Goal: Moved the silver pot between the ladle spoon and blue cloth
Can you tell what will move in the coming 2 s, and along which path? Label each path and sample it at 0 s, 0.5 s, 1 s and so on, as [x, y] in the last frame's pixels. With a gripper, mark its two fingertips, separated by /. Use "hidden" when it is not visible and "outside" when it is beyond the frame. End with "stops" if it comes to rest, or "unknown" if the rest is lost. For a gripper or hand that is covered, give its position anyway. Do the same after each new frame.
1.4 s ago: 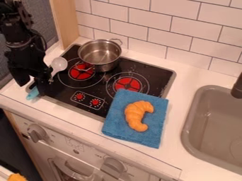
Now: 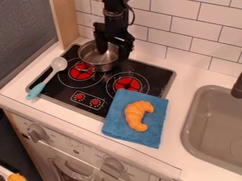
silver pot: [100, 56] [100, 56] [95, 54] [79, 74] [64, 94]
robot gripper: [102, 53]/[122, 62] [110, 64]/[118, 69] [109, 62]/[114, 63] [94, 85]/[99, 88] [78, 108]/[84, 112]

